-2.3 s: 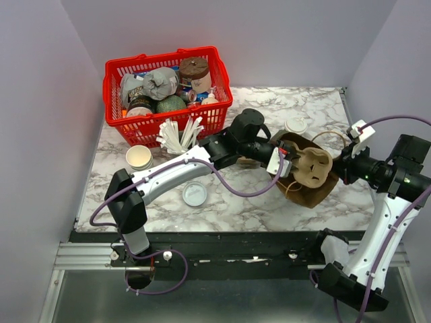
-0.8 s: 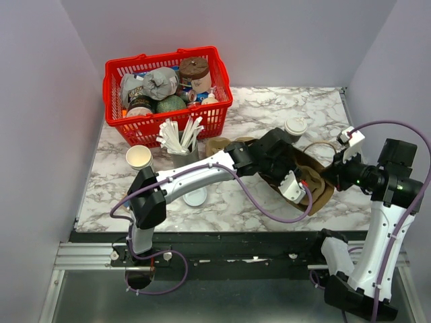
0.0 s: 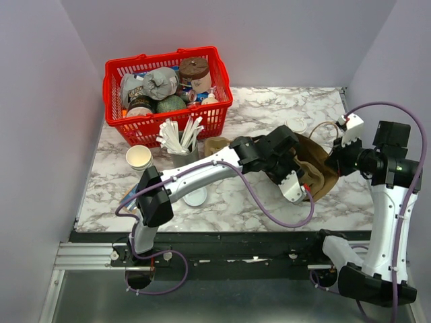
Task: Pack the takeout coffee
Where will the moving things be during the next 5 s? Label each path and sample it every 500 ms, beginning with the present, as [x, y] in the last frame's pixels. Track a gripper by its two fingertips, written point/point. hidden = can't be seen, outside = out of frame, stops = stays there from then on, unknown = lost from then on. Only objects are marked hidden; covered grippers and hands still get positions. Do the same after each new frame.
green paper bag: [304, 168] [301, 178] [301, 179] [299, 179] [297, 178] [296, 178] [295, 177] [293, 175] [294, 168] [296, 161] [298, 158]
robot's left gripper: [295, 168]/[289, 174] [299, 170]/[293, 176] [299, 171]/[294, 177] [296, 172]/[291, 178] [298, 167]/[293, 173] [291, 171]/[286, 177] [291, 169]/[287, 175] [294, 162]/[287, 175] [295, 164]/[289, 182] [308, 157]/[305, 180] [296, 106]/[296, 132]
robot's right gripper: [325, 161]/[325, 161] [320, 166]/[320, 166] [321, 168]/[321, 168] [319, 165]/[319, 165] [315, 167]/[315, 167] [314, 167]/[314, 167] [312, 168]/[312, 168] [311, 167]/[311, 167] [312, 159]/[312, 159] [315, 153]/[315, 153] [313, 154]/[313, 154]

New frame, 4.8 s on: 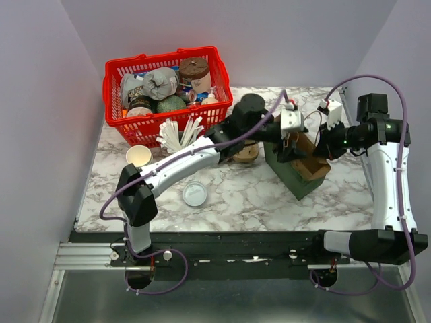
green paper bag: [296, 161] [300, 155] [304, 153] [304, 153] [304, 153] [304, 153] [300, 146] [295, 140] [290, 131] [276, 143] [266, 157]
robot's left gripper: [308, 132]/[309, 155] [279, 113]/[276, 139] [270, 129]/[270, 152] [258, 126]/[260, 149] [245, 122]/[249, 145] [242, 126]/[246, 149] [242, 128]/[246, 151] [240, 129]/[245, 152] [234, 122]/[240, 145] [219, 109]/[227, 131] [217, 108]/[225, 130]
robot's right gripper: [314, 154]/[314, 154] [314, 144]/[327, 136] [318, 146]/[334, 135] [304, 149]/[315, 139] [301, 145]/[311, 135] [304, 149]/[316, 137] [300, 158]/[310, 148] [307, 143]/[307, 143] [306, 138]/[306, 138] [294, 144]/[294, 144] [285, 171]/[289, 150]

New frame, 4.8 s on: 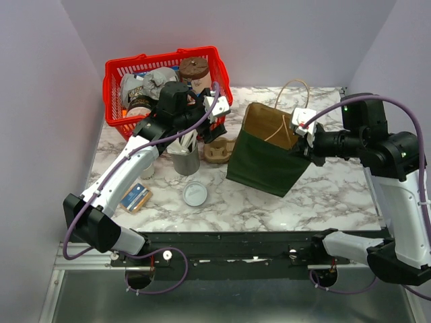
green paper bag: [268, 151] [263, 168] [259, 173] [255, 176] [267, 172] [271, 178] [262, 183] [256, 183] stops
brown pulp cup carrier: hidden hidden hidden [253, 184] hidden hidden [257, 195] [251, 192] [249, 191] stops
robot's left gripper: [218, 108]/[226, 130] [217, 109]/[225, 130] [230, 129]/[232, 151] [213, 156]/[217, 178] [213, 138]/[220, 162] [234, 173]/[236, 187] [239, 149]/[243, 163] [226, 121]/[234, 137] [226, 140]/[232, 165] [249, 128]/[255, 148] [256, 124]/[256, 124]
robot's right gripper: [288, 152]/[288, 152] [287, 166]/[292, 139] [289, 144]/[298, 127] [299, 128]/[309, 115] [283, 137]/[290, 129] [290, 179]/[294, 170] [284, 198]/[286, 187] [290, 174]/[293, 161] [282, 132]/[286, 118] [272, 141]/[275, 128] [278, 160]/[282, 145]

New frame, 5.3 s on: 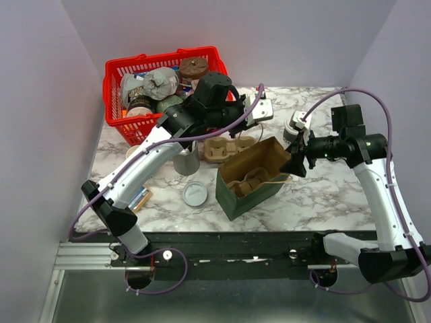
green paper bag: [253, 178] [253, 171] [260, 180] [258, 188] [256, 192] [257, 184] [257, 189] [256, 206] [255, 200] [255, 194] [254, 192]
brown pulp cup carrier: [248, 186] [249, 177] [253, 179] [257, 187] [259, 192] [255, 187] hidden hidden hidden [249, 191] [249, 191]
robot's left gripper: [259, 123]/[259, 123] [258, 118]/[258, 118] [277, 164]/[277, 164] [281, 169]/[281, 169] [278, 162]/[278, 162] [269, 140]/[271, 160] [209, 90]/[225, 116] [215, 108]/[227, 134] [238, 150]/[238, 178] [247, 157]/[245, 181] [237, 149]/[235, 173]
robot's right gripper: [280, 169]/[285, 151] [278, 157]/[287, 139] [297, 161]/[314, 144] [292, 176]/[304, 155] [278, 174]/[282, 158] [272, 162]/[272, 162] [270, 164]/[270, 164] [270, 192]/[270, 192] [268, 188]/[268, 188] [264, 179]/[264, 179] [263, 174]/[263, 174]

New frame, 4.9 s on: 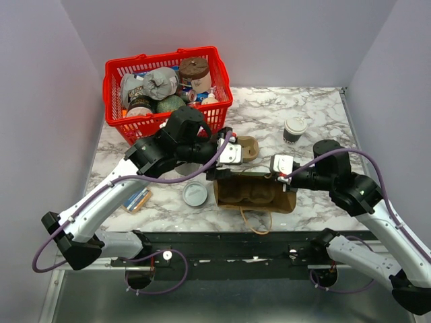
green paper bag: [255, 192] [254, 191] [253, 189] [252, 185] [250, 179] [249, 176] stops
black coffee cup with white lid: [294, 131] [294, 131] [294, 131] [294, 131] [294, 131] [294, 131] [294, 131] [294, 131] [294, 131] [290, 133] [284, 137]
robot's left gripper: [238, 150]/[237, 174] [241, 157]/[239, 172] [242, 169]/[242, 169] [236, 165]/[236, 165] [235, 157]/[235, 157] [234, 157]/[234, 157] [236, 157]/[236, 157] stops
robot's right gripper: [264, 176]/[264, 176] [263, 173]/[263, 173] [262, 172]/[262, 172] [278, 129]/[287, 115] [288, 109]/[303, 103] [284, 117]/[303, 110] [285, 124]/[303, 116] [285, 124]/[303, 116] [285, 125]/[302, 116] [282, 130]/[295, 120] [278, 137]/[285, 123]

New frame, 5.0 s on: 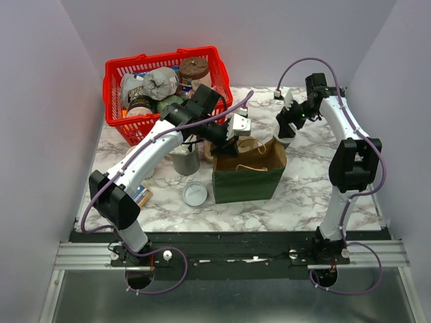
black coffee cup with white lid: [284, 137] [280, 139] [280, 139] [280, 139] [280, 139] [280, 139] [280, 139] [280, 139] [281, 138] [287, 128] [288, 106]
robot's right gripper: [278, 137]/[285, 123] [277, 124]/[290, 112] [271, 129]/[291, 123] [275, 126]/[297, 123] [273, 129]/[294, 128] [273, 130]/[293, 129] [272, 131]/[292, 130] [272, 132]/[292, 131] [273, 132]/[291, 131] [281, 123]/[299, 119] [289, 110]/[307, 94]

